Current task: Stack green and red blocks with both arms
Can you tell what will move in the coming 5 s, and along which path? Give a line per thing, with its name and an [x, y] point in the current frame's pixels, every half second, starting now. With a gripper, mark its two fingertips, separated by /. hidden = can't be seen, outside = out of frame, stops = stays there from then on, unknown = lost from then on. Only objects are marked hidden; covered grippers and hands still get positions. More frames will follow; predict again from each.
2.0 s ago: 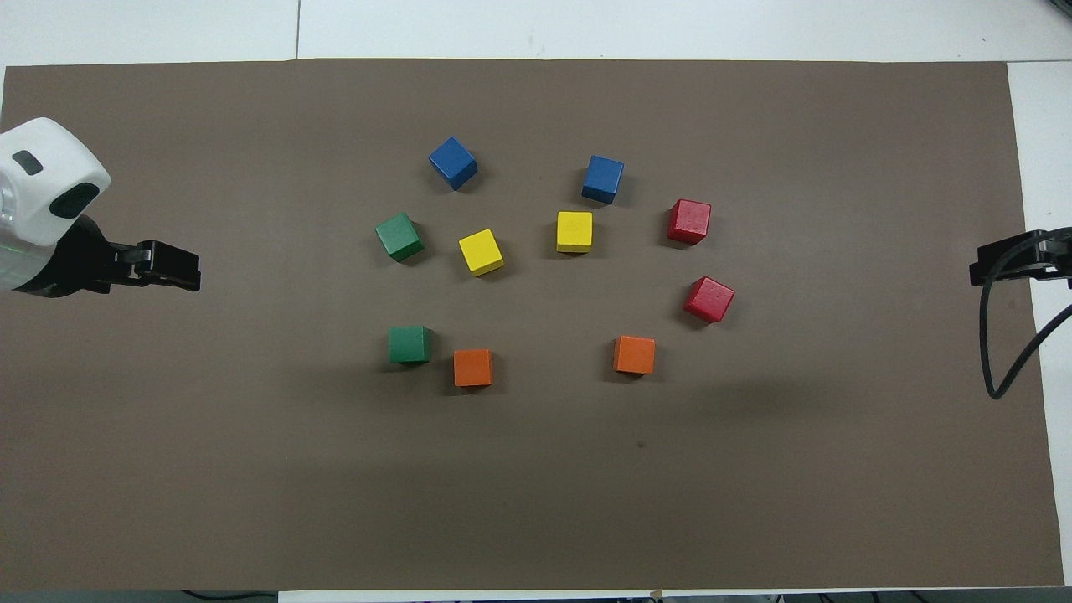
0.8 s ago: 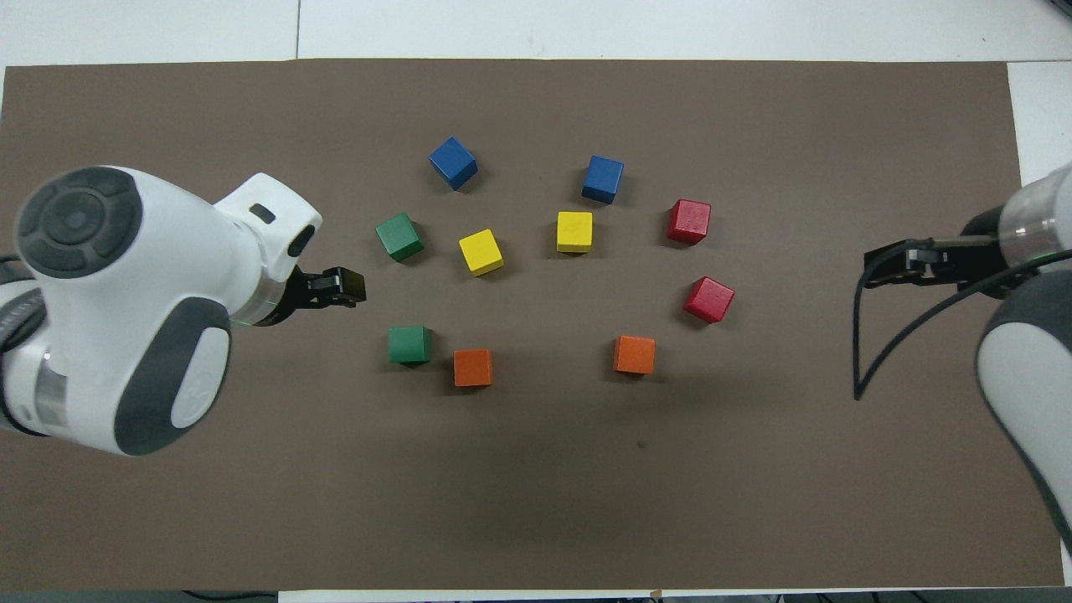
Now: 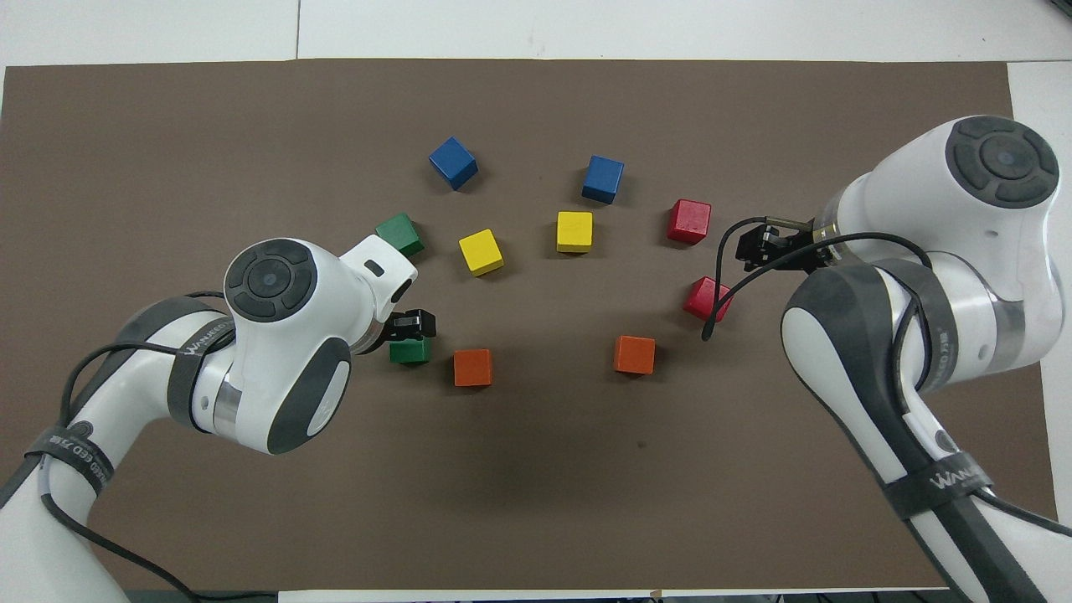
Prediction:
green block: [409, 345] [409, 345] [409, 345] [409, 345] [402, 350] [266, 317] [223, 298] [205, 294] [198, 293] [203, 298] [210, 302]
red block: [708, 300] [708, 300] [708, 300] [708, 300] [708, 300] [708, 300] [708, 300] [708, 300] [782, 268] [880, 260] [877, 270]
robot's left gripper: [415, 329]/[352, 334] [428, 329]/[368, 334] [435, 333]/[376, 340] [432, 338]/[378, 345] [404, 343]/[369, 347] [285, 314]/[249, 315] [239, 294]/[203, 298] [216, 290]/[180, 293] [212, 291]/[177, 293] [219, 296]/[184, 299] [224, 300]/[190, 303]
robot's right gripper: [820, 282]/[751, 263] [788, 287]/[724, 264] [744, 288]/[685, 265] [744, 290]/[687, 267] [742, 295]/[687, 270] [743, 303]/[689, 278] [740, 310]/[686, 287] [725, 307]/[694, 293] [798, 268]/[762, 259] [910, 259]/[873, 257] [894, 267]/[859, 267]

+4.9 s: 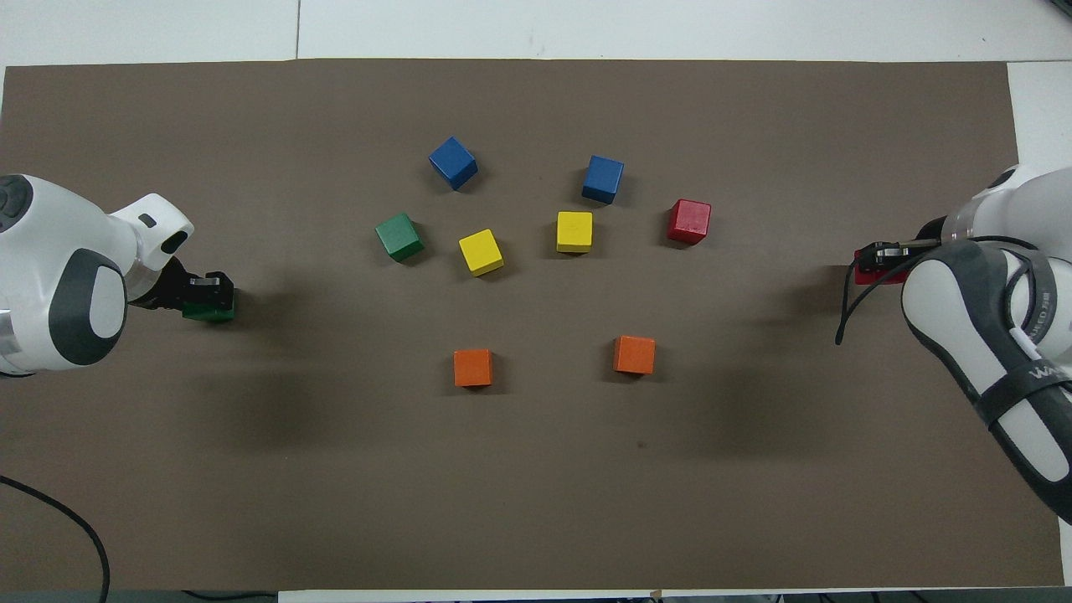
green block: [399, 236] [399, 236] [399, 236] [399, 236] [399, 236] [399, 236] [399, 238] [387, 245] [310, 244] [240, 245] [210, 262]
red block: [881, 268] [868, 276] [862, 281] [859, 283] [859, 283] hidden [859, 283] stops
red block: [688, 221] [688, 221] [688, 221] [688, 221] [688, 221] [688, 221] [688, 221] hidden [680, 221] hidden [900, 230]
robot's left gripper: [223, 300]/[188, 303] [227, 300]/[189, 304] [231, 252]/[169, 262] [354, 216]/[293, 241] [400, 195]/[344, 223] [421, 214]/[368, 238] [421, 222]/[372, 244] [405, 240]/[373, 254] [341, 234]/[304, 246] [257, 241]/[218, 248] [224, 257]/[187, 258]
robot's right gripper: [899, 265]/[864, 264] [886, 272]/[852, 273] [878, 281]/[844, 283] [896, 274]/[838, 279] [870, 226]/[802, 229] [781, 193]/[714, 184] [741, 181]/[681, 169] [720, 190]/[662, 178] [711, 211]/[660, 200] [706, 218]/[673, 212] [876, 206]/[834, 204]

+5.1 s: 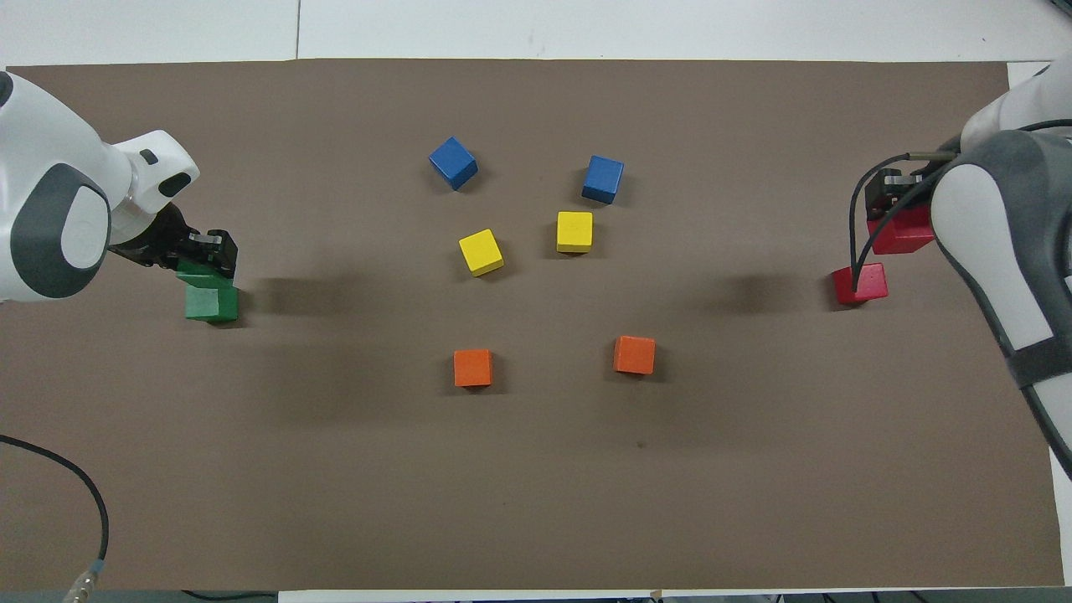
green block: [204, 268] [176, 274] [171, 289] [181, 295] [182, 295] [190, 296] stops
red block: [900, 230] [897, 249] [885, 269] [877, 277] stops
robot's left gripper: [225, 268]/[188, 267] [181, 278]/[144, 279] [192, 286]/[155, 290] [199, 292]/[163, 295] [202, 295]/[167, 298] [211, 295]/[171, 298] [213, 287]/[149, 292] [159, 264]/[84, 269] [120, 274]/[35, 280] [137, 277]/[52, 279] [135, 279]/[49, 281]
robot's right gripper: [913, 214]/[871, 212] [907, 244]/[868, 243] [899, 253]/[862, 251] [891, 254]/[854, 253] [889, 260]/[853, 259] [889, 265]/[853, 264] [895, 265]/[859, 265] [894, 265]/[858, 265] [906, 263]/[846, 264] [915, 249]/[851, 250] [1004, 234]/[918, 234]

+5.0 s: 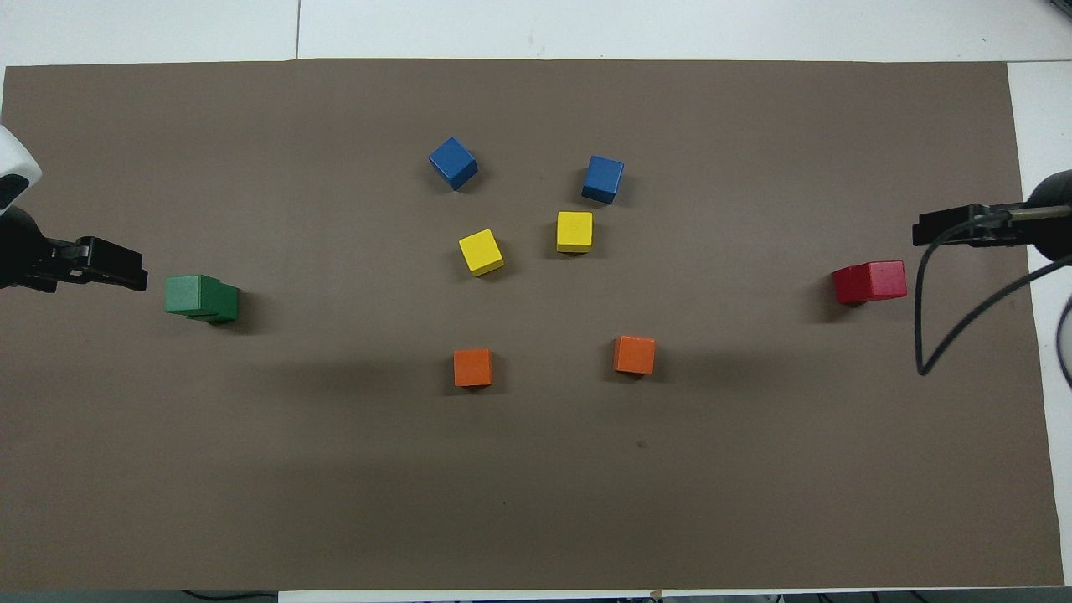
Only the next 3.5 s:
robot's left gripper: [135, 279]/[49, 281] [136, 275]/[49, 276] [177, 278]/[91, 272] [175, 278]/[89, 273] [167, 277]/[80, 274] stops
robot's right gripper: [1004, 234]/[918, 234] [1056, 250]/[961, 250] [1066, 258]/[970, 257] [1063, 258]/[967, 257] [1051, 262]/[959, 259] outside/[980, 259] stops

